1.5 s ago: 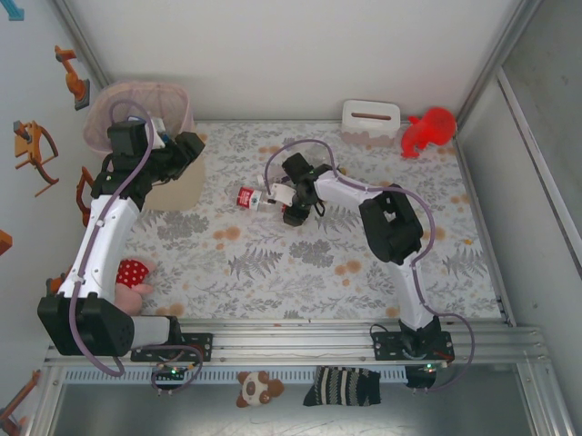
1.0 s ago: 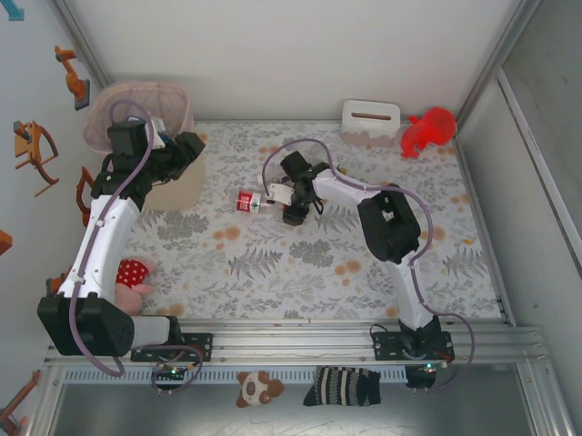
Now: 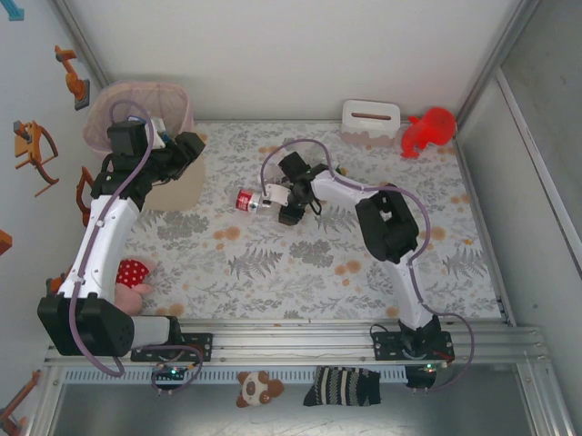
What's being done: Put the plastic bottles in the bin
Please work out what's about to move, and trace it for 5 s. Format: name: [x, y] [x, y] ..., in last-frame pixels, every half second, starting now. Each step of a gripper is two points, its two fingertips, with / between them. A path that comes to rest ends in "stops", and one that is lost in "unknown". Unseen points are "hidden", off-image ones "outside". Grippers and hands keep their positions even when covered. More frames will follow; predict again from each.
clear bottle with red label: [253, 202] [252, 187] [251, 172] [261, 157] [261, 155] [253, 148] [226, 139] [185, 131] [151, 125] [161, 139] [162, 139]
robot's left gripper: [191, 156]/[203, 144] [190, 155]/[202, 144] [211, 155]/[230, 143] [236, 144]/[257, 133] [245, 140]/[259, 130] [243, 137]/[255, 129] [184, 100]/[201, 94] [114, 77]/[136, 72] [133, 100]/[152, 96] [151, 129]/[168, 126] [152, 128]/[170, 125]
robot's right gripper: [282, 220]/[285, 209] [275, 221]/[277, 214] [276, 202]/[281, 195] [276, 191]/[282, 185] [277, 188]/[283, 181] [275, 191]/[287, 175] [284, 185]/[300, 166] [290, 189]/[306, 170] [294, 192]/[310, 173] stops

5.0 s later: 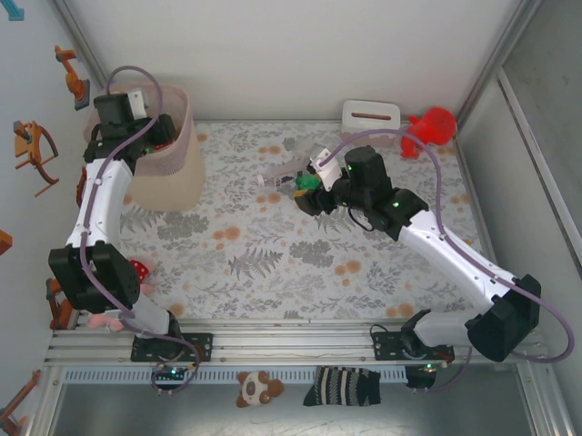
robot's left gripper: [152, 128]/[170, 125] [145, 120]/[173, 116] [158, 116]/[168, 115] [149, 121]/[159, 120] [138, 119]/[148, 117] [131, 119]/[148, 115] [131, 123]/[150, 118] [153, 130]/[167, 125] [160, 137]/[174, 132] [158, 128]/[172, 122] [160, 129]/[174, 123]
robot's right gripper: [296, 194]/[312, 176] [296, 194]/[313, 176] [296, 194]/[312, 176] [297, 195]/[313, 177] [298, 195]/[315, 178] [306, 177]/[326, 165] [329, 158]/[349, 161] [343, 162]/[357, 173] [342, 161]/[350, 174] [337, 163]/[342, 174] [337, 164]/[340, 174]

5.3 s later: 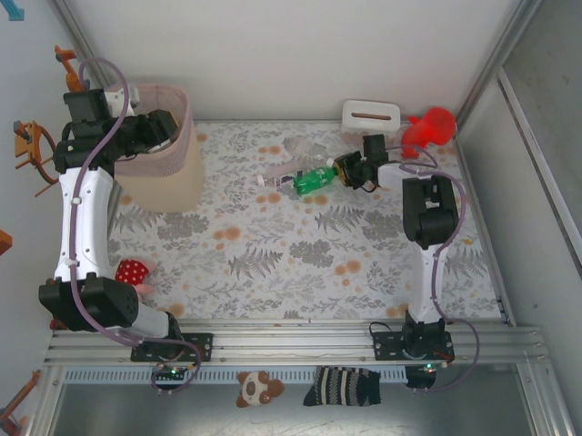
green bottle with yellow cap: [316, 180] [319, 186] [331, 174] [327, 179] [323, 178] [321, 176] [318, 175] [270, 145] [191, 107] [147, 94] [151, 100]
robot's left gripper: [161, 129]/[175, 123] [167, 129]/[182, 124] [217, 133]/[233, 136] [287, 155]/[304, 163] [314, 164]/[329, 174] [323, 177]/[333, 185] [321, 177]/[329, 185] [274, 147]/[286, 155] [179, 106]/[197, 113] [134, 99]/[149, 89] [144, 97]/[150, 80]
robot's right gripper: [336, 165]/[340, 175] [339, 172]/[341, 179] [349, 147]/[354, 153] [341, 144]/[346, 147] [334, 141]/[340, 143] [333, 138]/[339, 141] [331, 136]/[344, 141] [346, 132]/[366, 138] [347, 136]/[368, 141] [347, 140]/[367, 145] [349, 144]/[369, 149]

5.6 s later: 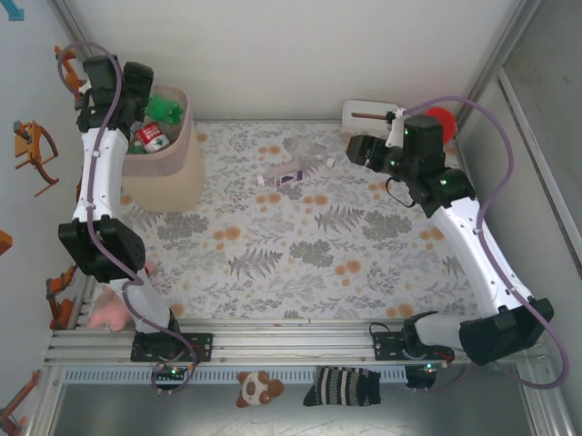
clear bottle with red label: [154, 139] [145, 144] [138, 147] [135, 148] [133, 149] hidden hidden hidden hidden hidden hidden
green bottle with yellow cap: [157, 107] [151, 123] [145, 136] [142, 137] [141, 138] hidden hidden hidden hidden hidden [140, 138]
robot's left gripper: [139, 100]/[146, 74] [144, 77]/[152, 59] [148, 110]/[156, 93] [143, 114]/[152, 97] [141, 96]/[150, 80] [167, 114]/[179, 101] [170, 130]/[183, 118] [176, 135]/[188, 123] [180, 138]/[192, 126] [184, 140]/[196, 129] [211, 145]/[228, 133]
robot's right gripper: [350, 144]/[371, 149] [351, 144]/[371, 149] [351, 145]/[371, 150] [349, 146]/[370, 151] [337, 151]/[356, 156] [311, 162]/[326, 156] [293, 188]/[298, 160] [286, 182]/[288, 154] [289, 189]/[290, 169] [297, 196]/[299, 185] [297, 188]/[304, 179]

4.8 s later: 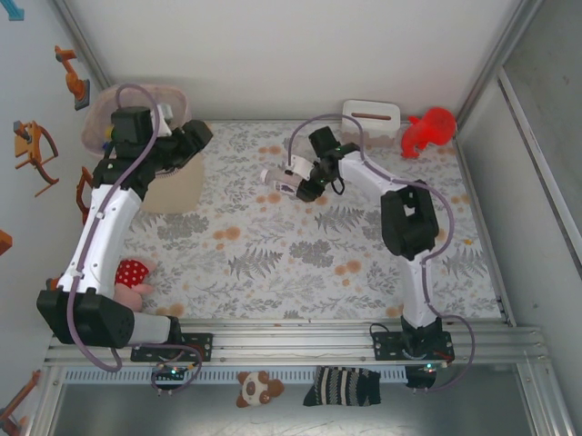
clear bottle with purple label: [285, 181] [288, 158] [285, 145] [285, 142] [286, 142] [268, 127] [193, 93] [169, 93] [161, 102] [155, 111] [154, 116]
robot's left gripper: [197, 144]/[211, 133] [233, 151]/[255, 138] [264, 157]/[287, 146] [276, 155]/[294, 145] [279, 153]/[294, 145] [269, 141]/[284, 132] [191, 98]/[204, 85] [137, 96]/[146, 78] [150, 116]/[157, 94] [142, 110]/[149, 85] [141, 81]/[148, 60]
robot's right gripper: [299, 195]/[303, 185] [294, 178]/[303, 171] [286, 167]/[295, 161] [285, 167]/[294, 161] [285, 168]/[294, 161] [286, 166]/[304, 152] [295, 165]/[315, 149] [300, 173]/[320, 157] [302, 177]/[322, 161] stops

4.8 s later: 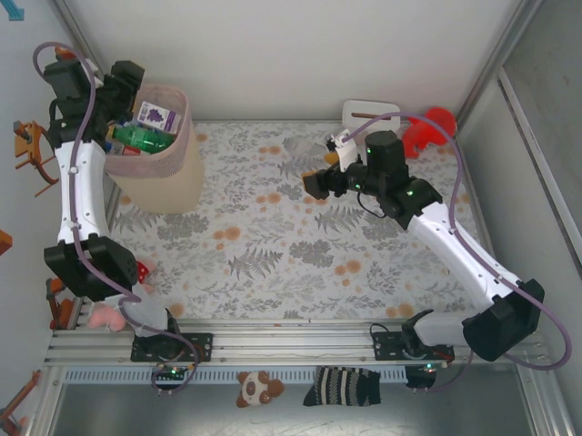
clear unlabelled bottle: [307, 151] [307, 151] [307, 151] [307, 151] [307, 151] [307, 151] [307, 150] [307, 147] [300, 152] [278, 185] [276, 206]
robot's left gripper: [136, 95]/[144, 73] [152, 97]/[159, 77] [154, 102]/[161, 82] [143, 88]/[151, 67] [166, 123]/[175, 104] [174, 125]/[183, 107] [176, 130]/[187, 112] [173, 128]/[187, 113] [173, 119]/[193, 117] [221, 157]/[237, 171] [270, 193]/[277, 215]
robot's right gripper: [303, 176]/[323, 160] [304, 175]/[325, 160] [308, 171]/[331, 157] [333, 155]/[356, 150] [330, 166]/[348, 156] [326, 170]/[339, 156] [325, 169]/[333, 159] [330, 171]/[334, 165] [327, 168]/[330, 160] [306, 184]/[306, 173] [309, 203]/[306, 194]

